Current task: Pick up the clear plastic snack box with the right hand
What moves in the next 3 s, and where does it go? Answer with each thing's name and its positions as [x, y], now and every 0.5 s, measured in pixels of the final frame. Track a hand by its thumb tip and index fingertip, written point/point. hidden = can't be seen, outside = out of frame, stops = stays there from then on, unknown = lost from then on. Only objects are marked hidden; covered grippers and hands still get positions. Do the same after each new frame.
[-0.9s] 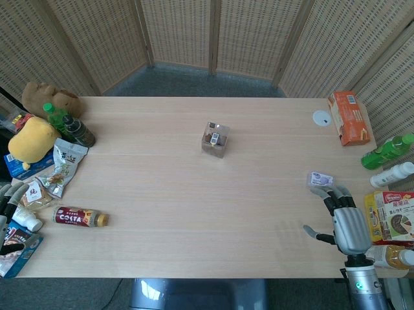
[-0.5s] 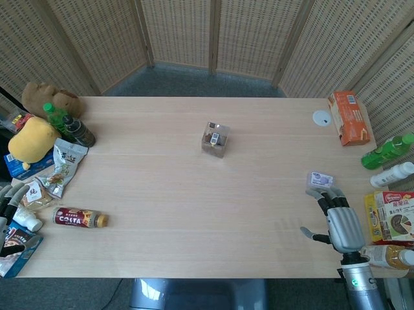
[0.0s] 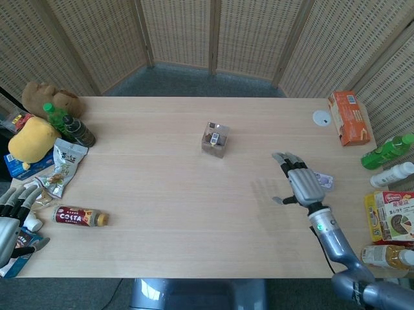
clear plastic snack box: [215, 139] [215, 139] [215, 139] [215, 139] [217, 139] [209, 126] [201, 104]
left robot hand: [49, 239]/[41, 189] [49, 238]/[41, 189] [50, 238]/[45, 189] [51, 239]/[47, 190] [52, 240]/[48, 190] [53, 241]/[49, 191] [57, 243]/[54, 194]
right robot hand: [273, 198]/[272, 154] [254, 170]/[253, 130] [233, 164]/[231, 125] [221, 159]/[219, 122] [219, 155]/[219, 123] [213, 143]/[215, 112] [205, 126]/[208, 89]

